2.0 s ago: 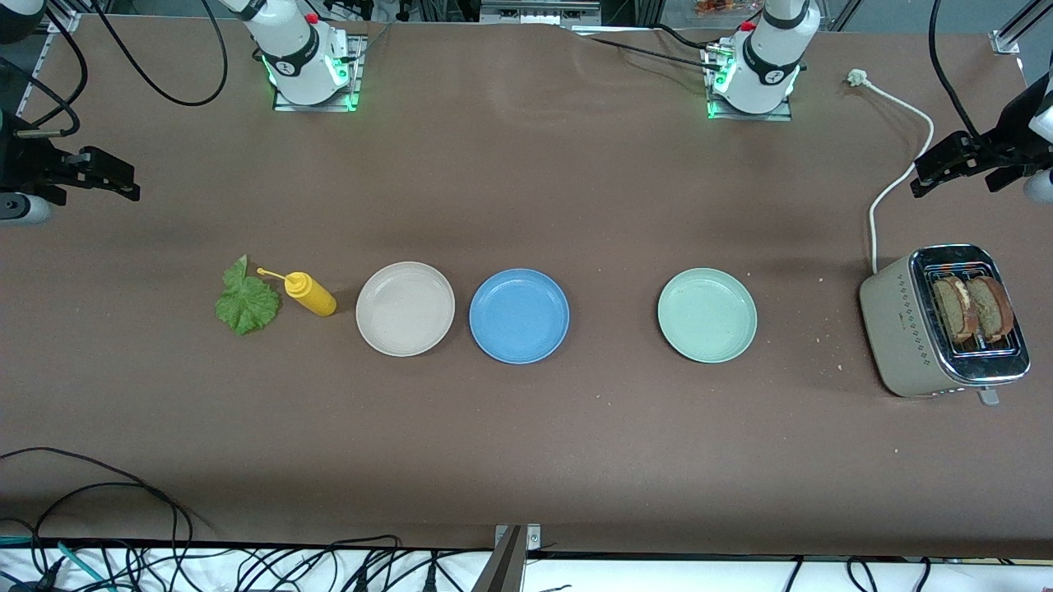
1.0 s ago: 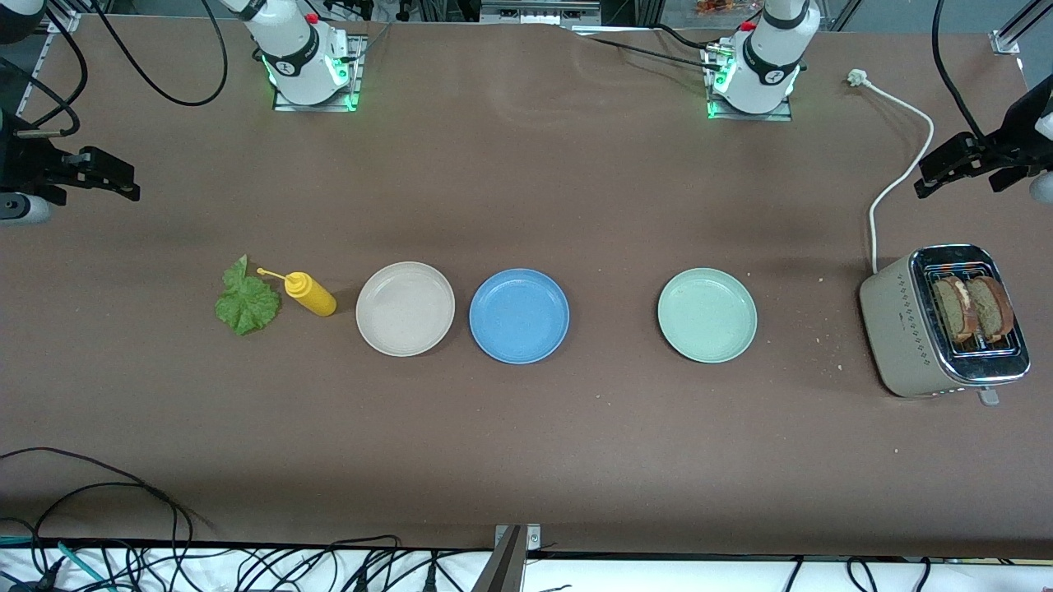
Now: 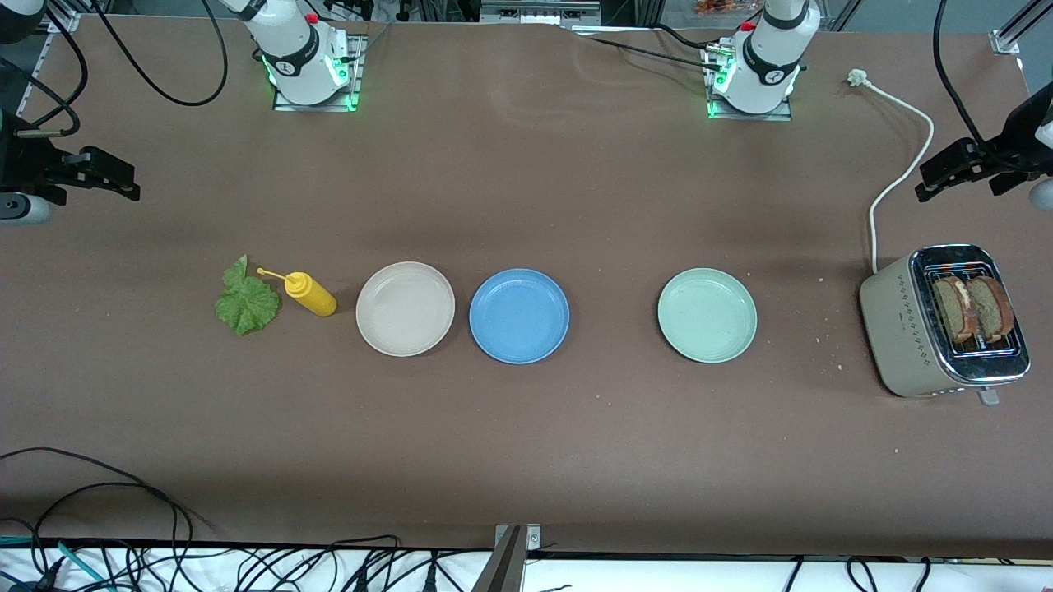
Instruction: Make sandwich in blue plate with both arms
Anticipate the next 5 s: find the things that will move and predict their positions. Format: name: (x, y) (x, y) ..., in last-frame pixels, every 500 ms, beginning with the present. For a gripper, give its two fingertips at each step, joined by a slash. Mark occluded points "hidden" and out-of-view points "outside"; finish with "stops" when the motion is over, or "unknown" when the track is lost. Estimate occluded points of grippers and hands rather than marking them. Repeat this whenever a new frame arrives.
slice of brown bread: (951, 309) (951, 309) (951, 309) (951, 309) (951, 309) (951, 309) (951, 309) (951, 309) (952, 304) (955, 291) (957, 278)
robot's left gripper: (922, 197)/(992, 191) (917, 216)/(984, 208) (925, 235)/(987, 224) (927, 274)/(983, 264) (917, 294)/(970, 283) (925, 298)/(980, 287) (934, 305)/(985, 297) (948, 304)/(962, 302) (966, 300)/(975, 299) (1012, 254)/(1018, 253) (986, 258)/(992, 258)

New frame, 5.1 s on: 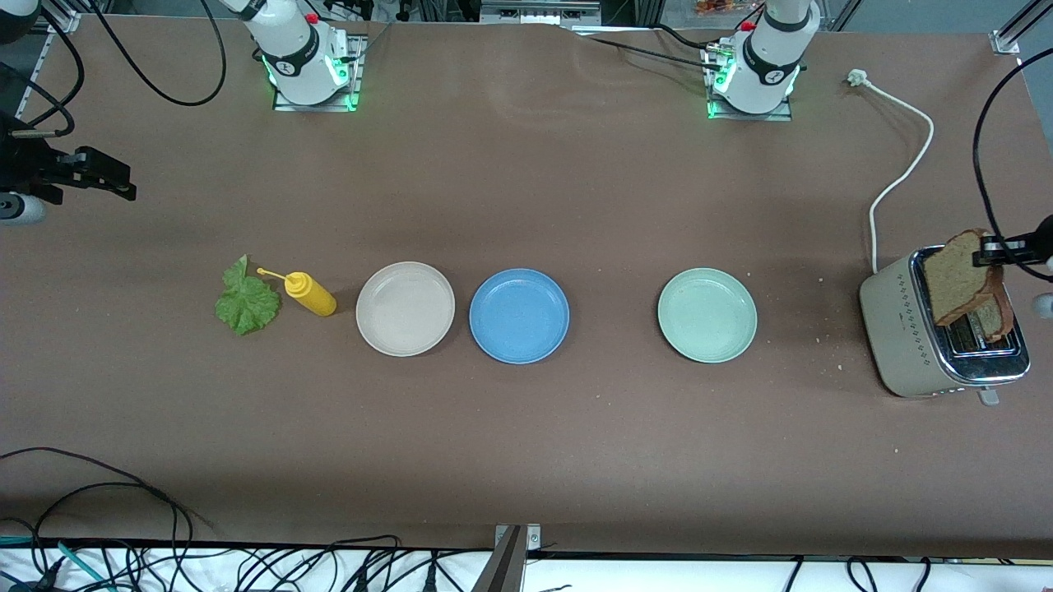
slice of brown bread: (958, 276) (824, 278) (690, 281) (575, 281) (523, 297) (509, 307) (508, 312) (518, 317) stops
robot's left gripper: (979, 260)/(986, 260) (851, 269)/(857, 269) (707, 270)/(711, 271) (577, 270)/(581, 270) (528, 284)/(532, 284) (513, 296)/(517, 296) (512, 298)/(516, 298) (527, 315)/(547, 315) (562, 344)/(597, 342) (644, 360)/(685, 362) (757, 285)/(813, 295)
robot's right gripper: (62, 197)/(130, 194) (62, 197)/(130, 194) (62, 197)/(130, 194) (62, 197)/(129, 194) (61, 197)/(129, 194) (61, 197)/(129, 194) (61, 197)/(129, 194) (61, 197)/(129, 194) (61, 197)/(129, 194) (91, 216)/(154, 212) (150, 260)/(198, 248)

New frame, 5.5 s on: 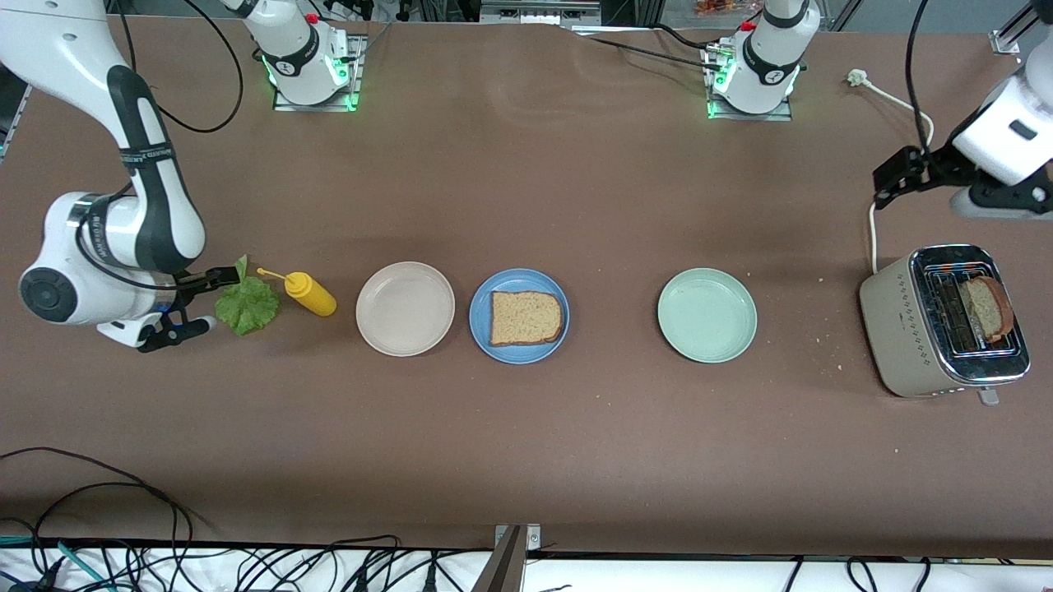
green lettuce leaf: (247, 301) (248, 301) (245, 300) (228, 292) (229, 280) (280, 266) (412, 278) (473, 300) (502, 311) (523, 319) (523, 318)
robot's left gripper: (880, 206)/(951, 209) (905, 182)/(982, 182) (933, 192)/(1009, 190) stops
robot's right gripper: (190, 293)/(233, 279) (215, 294)/(255, 280) (226, 293)/(246, 285) (225, 291)/(230, 289) (204, 281)/(209, 279) (279, 258)/(284, 256) (414, 266)/(418, 265) (484, 294)/(488, 292) (505, 297)/(518, 292) (480, 306)/(521, 290) (385, 295)/(433, 278)

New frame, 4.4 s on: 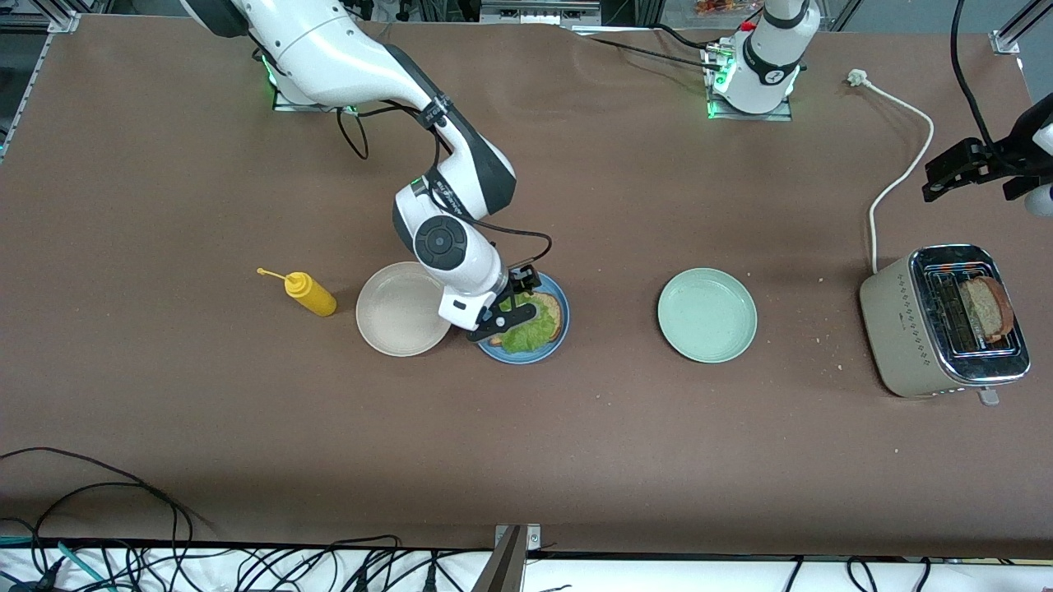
robot's right gripper: (490, 307)/(526, 292) (417, 300)/(464, 283) (281, 278)/(333, 260) (183, 265)/(228, 237) (185, 286)/(211, 248) (220, 315)/(233, 274) (256, 327)/(264, 284) (296, 312)/(296, 269) (309, 309)/(306, 266) (313, 306)/(310, 273) (318, 296)/(317, 285)

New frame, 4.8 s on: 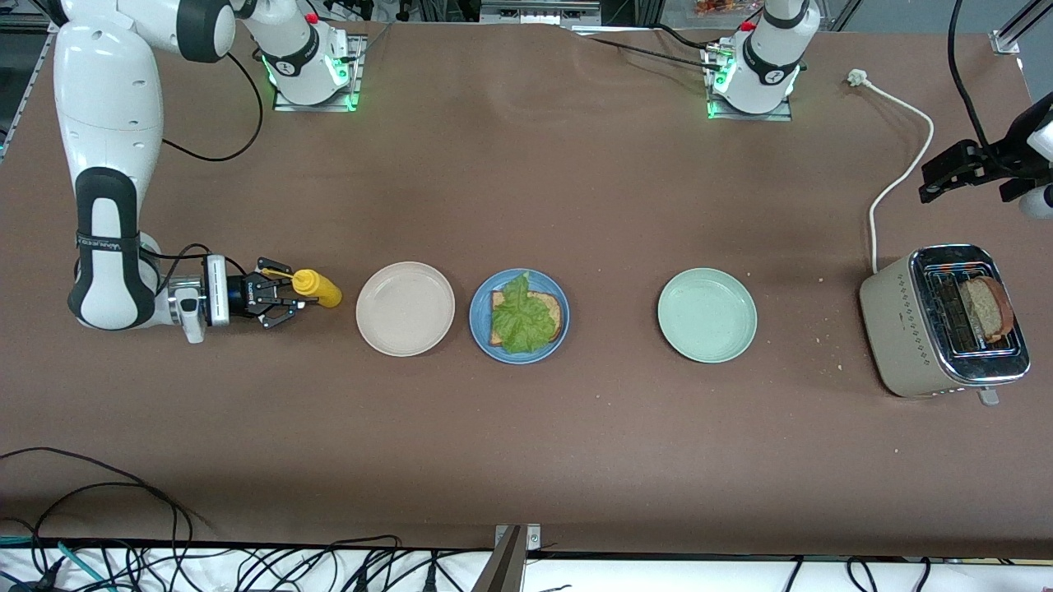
yellow mustard bottle: (314, 288) (336, 299) (358, 310) (381, 322) (394, 306) (393, 300) (401, 295) (392, 293) (364, 298) (314, 299) (281, 293)
robot's left gripper: (926, 199)/(1001, 197) (925, 199)/(1001, 197) (925, 199)/(1000, 198) (923, 198)/(999, 197) (923, 198)/(999, 197) (922, 198)/(998, 197) (922, 198)/(998, 197) (922, 198)/(998, 197) (922, 207)/(996, 205) (955, 252)/(1023, 247) (983, 275)/(1046, 274)
robot's right gripper: (318, 297)/(316, 281) (316, 303)/(315, 292) (313, 318)/(313, 307) (361, 327)/(365, 315) (382, 320)/(387, 307) (409, 309)/(411, 297) (415, 307)/(417, 296) (409, 303)/(412, 290) (350, 307)/(351, 293) (287, 312)/(285, 298) (289, 302)/(285, 290)

